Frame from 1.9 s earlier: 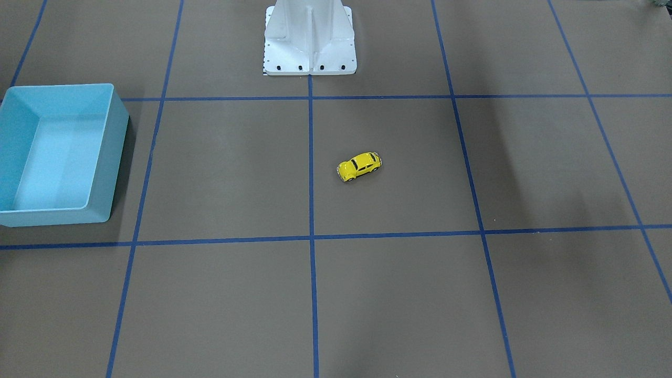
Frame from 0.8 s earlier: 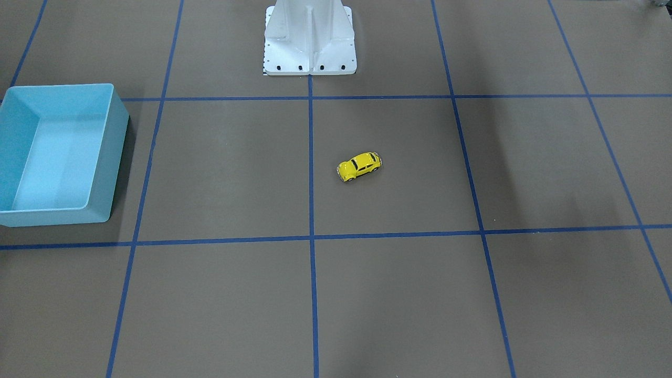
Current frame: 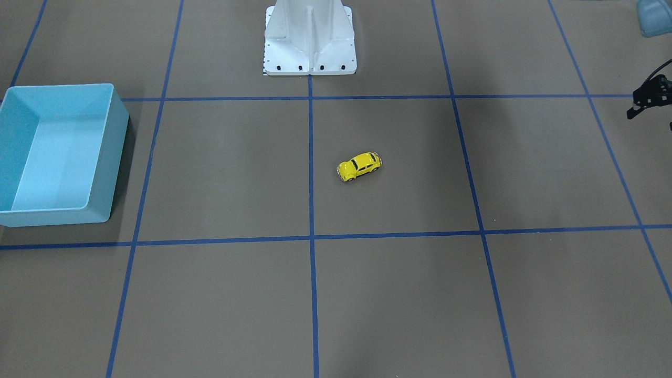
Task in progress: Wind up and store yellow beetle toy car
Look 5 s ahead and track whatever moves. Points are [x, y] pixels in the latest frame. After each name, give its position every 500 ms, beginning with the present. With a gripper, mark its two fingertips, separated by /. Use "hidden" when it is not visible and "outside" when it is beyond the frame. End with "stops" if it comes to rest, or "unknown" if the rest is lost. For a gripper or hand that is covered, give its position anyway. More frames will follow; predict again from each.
robot's left gripper: [667, 129]/[628, 117] [630, 127]/[592, 110] [578, 127]/[543, 103] [509, 127]/[482, 97] [444, 123]/[424, 92] [407, 121]/[396, 91] [379, 132]/[368, 102] [361, 156]/[349, 126] [365, 184]/[349, 154] [360, 188]/[344, 159] [353, 181]/[338, 152]

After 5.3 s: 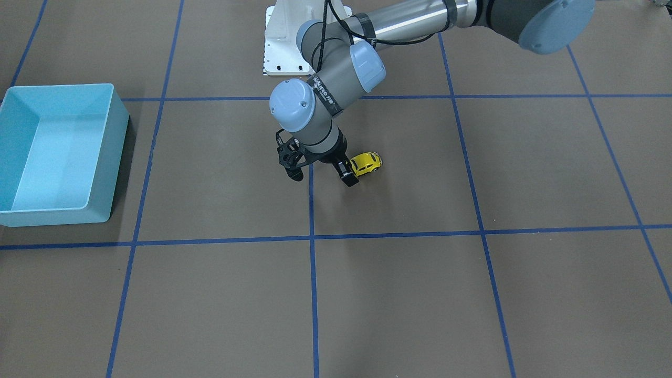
yellow beetle toy car: [359, 166] [359, 166] [359, 166] [359, 166] [359, 164] [357, 156] [367, 150] [389, 148] [413, 147] [430, 149] [443, 151]
robot's left gripper: [353, 179]/[339, 152] [356, 182]/[344, 158] [355, 184]/[344, 161] [354, 182]/[345, 162] [351, 178]/[343, 160] [346, 170]/[338, 155] [352, 162]/[347, 145] [383, 152]/[380, 136] [404, 154]/[401, 138] [420, 157]/[417, 141] [436, 161]/[432, 145]

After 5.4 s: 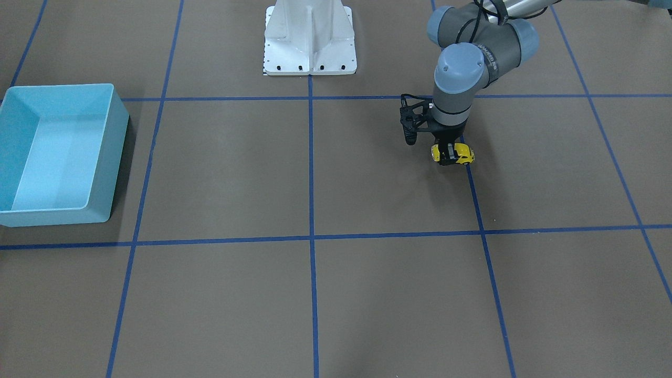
yellow beetle toy car: [453, 153] [456, 156] [460, 160] [464, 161] [472, 161] [480, 160] [486, 159] [491, 158] [497, 157] [504, 155] [511, 154]
robot's left gripper: [441, 163]/[438, 146] [445, 167]/[442, 150] [447, 168]/[444, 152] [453, 171]/[450, 155] [460, 169]/[456, 154] [467, 169]/[463, 153] [472, 168]/[468, 152] [478, 167]/[474, 152] [485, 165]/[480, 150] [492, 163]/[487, 148] [499, 161]/[494, 146]

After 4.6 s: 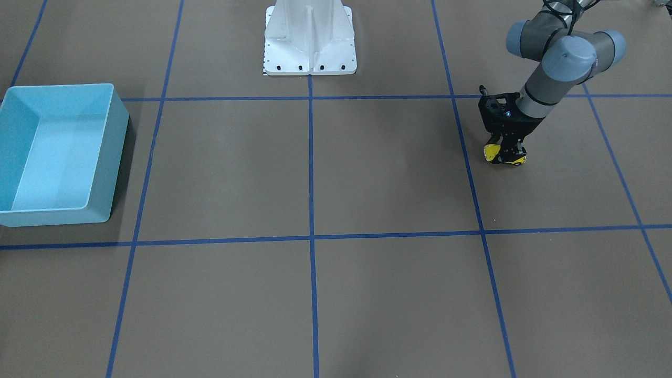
yellow beetle toy car: [505, 154] [513, 153] [493, 153] [471, 152] [404, 149] [289, 146] [175, 142] [151, 142] stops
robot's left gripper: [493, 162]/[488, 147] [500, 161]/[495, 146] [507, 162]/[502, 147] [509, 165]/[502, 144] [520, 171]/[509, 144] [530, 173]/[518, 145] [543, 174]/[524, 147] [576, 174]/[549, 149] [639, 156]/[602, 138] outside/[649, 125] outside/[660, 116]

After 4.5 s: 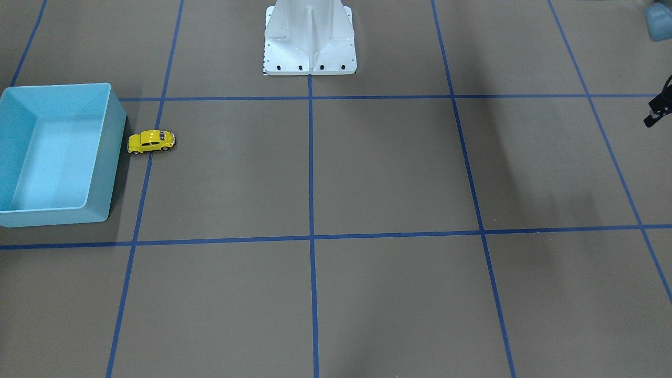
robot's left gripper: outside/[646, 126] outside/[660, 117] outside/[668, 116] outside stops
robot's right gripper: outside outside outside [69, 114]/[49, 154] [124, 105]/[112, 140] [138, 103]/[129, 136] [142, 107]/[135, 138] [145, 114]/[138, 145] [152, 121]/[146, 152] [155, 122]/[150, 152] [158, 131]/[154, 151]

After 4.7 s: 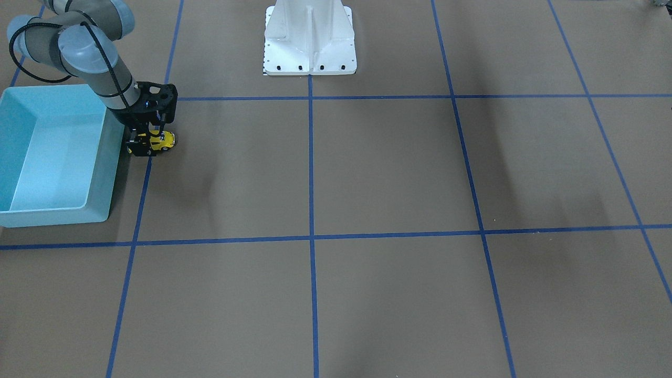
yellow beetle toy car: [151, 142] [129, 137] [106, 132] [83, 128] [41, 145] [40, 152] [58, 156] [67, 158] stops
robot's right gripper: [156, 124]/[152, 153] [157, 133]/[154, 149] [145, 125]/[139, 142] [94, 116]/[87, 135] [38, 127]/[33, 146] [43, 150]/[39, 169] [69, 148]/[66, 166] [70, 144]/[66, 162] [76, 139]/[71, 159] [69, 118]/[59, 153] [1, 108]/outside

